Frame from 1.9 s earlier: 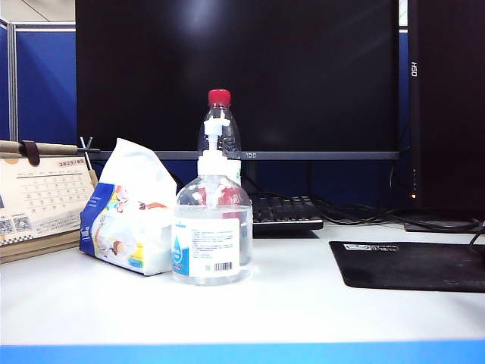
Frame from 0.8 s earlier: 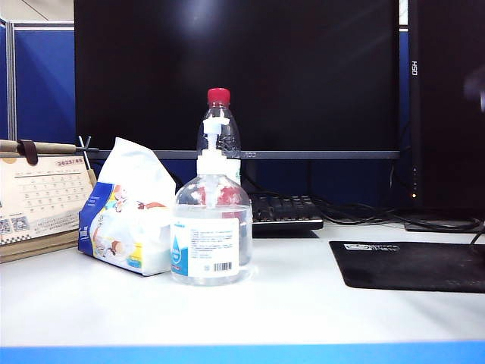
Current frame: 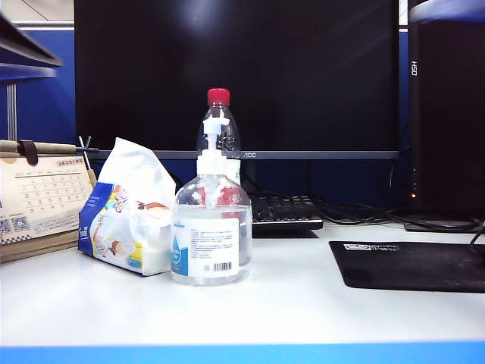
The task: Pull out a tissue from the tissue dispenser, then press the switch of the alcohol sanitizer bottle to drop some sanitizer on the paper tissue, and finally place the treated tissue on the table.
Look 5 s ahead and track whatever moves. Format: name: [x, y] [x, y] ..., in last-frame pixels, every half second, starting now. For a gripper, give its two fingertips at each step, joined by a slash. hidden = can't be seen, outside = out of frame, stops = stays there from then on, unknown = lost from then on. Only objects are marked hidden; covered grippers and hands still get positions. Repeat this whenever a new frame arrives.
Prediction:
white paper tissue: [139, 173] [139, 174] [139, 175] [139, 176] [144, 179] [143, 180] [143, 179] [140, 179] [144, 189] [143, 187] [145, 195]
robot's left gripper: [45, 72]/[54, 62] [109, 109]/[124, 95] [141, 127]/[160, 105] [134, 167]/[159, 145] [144, 189]/[174, 160] [150, 191]/[180, 161] [137, 170]/[181, 135] [119, 188]/[170, 156] [118, 209]/[170, 180] [123, 198]/[173, 169] [125, 221]/[174, 193]
robot's right gripper: outside outside/[362, 20] outside/[360, 21] outside/[360, 21] [339, 9]/[359, 32] [338, 14]/[359, 37] [338, 15]/[358, 37] [338, 15]/[358, 37] [338, 16]/[358, 38] [339, 31]/[361, 51] [342, 32]/[363, 52]

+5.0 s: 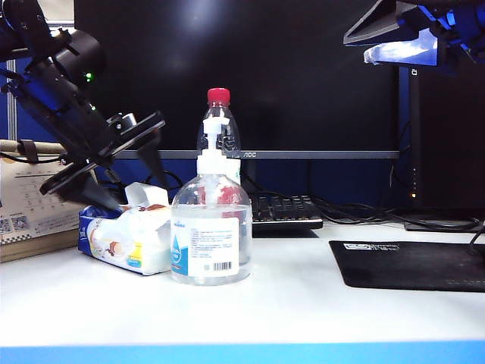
white paper tissue: [145, 196] [146, 194] [154, 117] [178, 9] [169, 37] [101, 94] [171, 150] [249, 147] [239, 202] [210, 222] [181, 211]
robot's left gripper: [127, 219]/[173, 193] [150, 214]/[152, 212] [163, 45]/[165, 43] outside outside [79, 10]/[80, 4] [165, 10]/[166, 3] [228, 67]/[229, 62] [209, 136]/[210, 131] [183, 137]/[185, 133] [192, 103]/[192, 98]
robot's right gripper: [342, 32]/[363, 52] [342, 26]/[364, 46] [342, 31]/[364, 50] [342, 41]/[364, 60] [340, 37]/[361, 59] [340, 17]/[361, 40] [339, 20]/[360, 42] [334, 16]/[353, 39] [328, 37]/[348, 59] [302, 47]/[322, 70] [244, 52]/[263, 75]

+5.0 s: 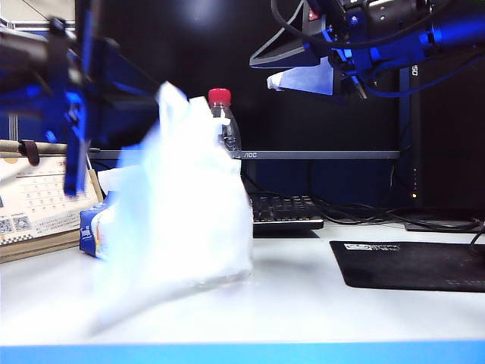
white paper tissue: [179, 210] [206, 216] [230, 220] [224, 194] [214, 198] stops
robot's left gripper: [195, 108]/[196, 103] [236, 140]/[236, 135] [226, 134]/[227, 129] [197, 138]/[197, 134] [197, 138]/[197, 134] [199, 133]/[199, 129] stops
robot's right gripper: [244, 52]/[263, 75] [242, 57]/[261, 81] [242, 60]/[261, 83] [241, 64]/[261, 86] [230, 74]/[250, 94] [210, 95]/[230, 115] [211, 96]/[219, 104] [205, 94]/[205, 95] [174, 88]/[174, 89] [185, 96]/[185, 96] [190, 105]/[191, 106]

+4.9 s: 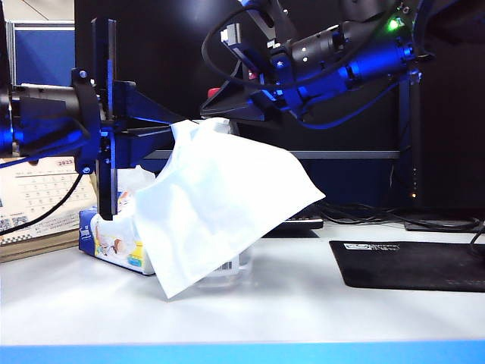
white paper tissue: [216, 200] [215, 202] [208, 205] [200, 203] [190, 198] [181, 193] [156, 177] [128, 156] [90, 153] [47, 162] [24, 134]
robot's left gripper: [202, 131]/[202, 128] [202, 131]/[202, 127] [202, 131]/[202, 127] [202, 131]/[203, 127] [203, 130]/[203, 126] [180, 133]/[180, 129] [167, 125]/[167, 121] [125, 28]/[125, 24] [49, 87]/[50, 84] outside outside
robot's right gripper: [190, 103]/[190, 104] [188, 115]/[189, 115] [187, 121]/[187, 122] [186, 129]/[187, 130] [188, 119]/[189, 120] [199, 94]/[200, 94] [243, 23]/[243, 23] [276, 49]/[276, 49] outside [412, 35]/[413, 36] [413, 69]/[414, 70]

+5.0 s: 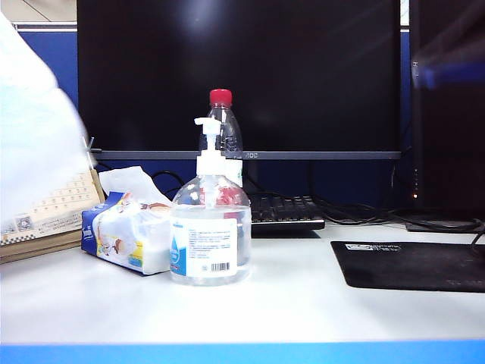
white paper tissue: [23, 133] [40, 225] [43, 274] [39, 287] [39, 289] [36, 290] stops
robot's left gripper: outside outside outside outside outside outside outside outside outside outside [3, 135]/[7, 126]
robot's right gripper: [412, 58]/[412, 59] [406, 64]/[407, 65] [406, 63]/[407, 64] [403, 61]/[404, 62] [400, 59]/[401, 60] [409, 20]/[410, 21] outside outside [480, 77]/[481, 78] [438, 149]/[439, 151] [417, 137]/[418, 138]

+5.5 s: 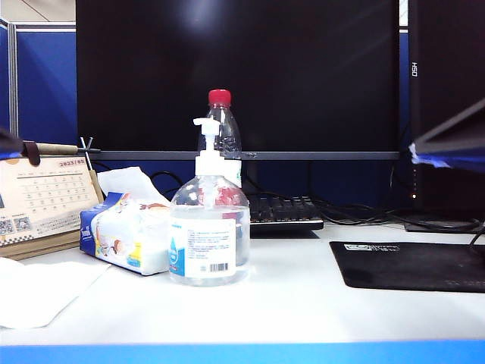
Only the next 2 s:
robot's left gripper: [4, 145]/[8, 138] outside stops
robot's right gripper: [412, 139]/[413, 141] [441, 159]/[442, 160] outside outside outside

